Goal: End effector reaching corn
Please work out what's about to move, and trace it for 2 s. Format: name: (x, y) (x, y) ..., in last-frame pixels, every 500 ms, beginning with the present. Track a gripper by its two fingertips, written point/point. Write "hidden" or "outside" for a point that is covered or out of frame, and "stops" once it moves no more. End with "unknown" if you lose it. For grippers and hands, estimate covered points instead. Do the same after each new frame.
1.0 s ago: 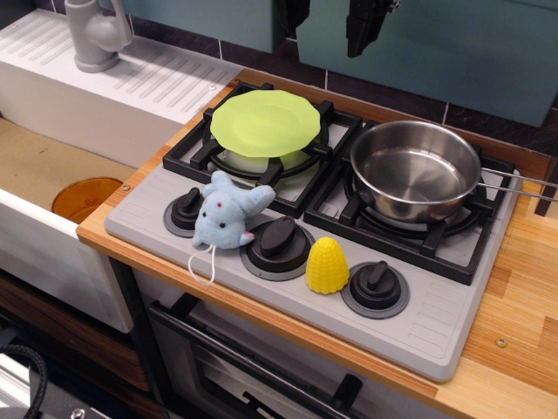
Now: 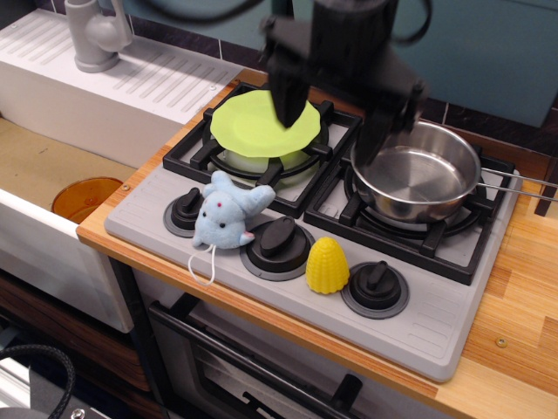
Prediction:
black robot gripper: (287, 126)/(363, 165) (285, 186)/(363, 219) (290, 222)/(366, 251) (277, 253)/(352, 285) (277, 250)/(356, 281)

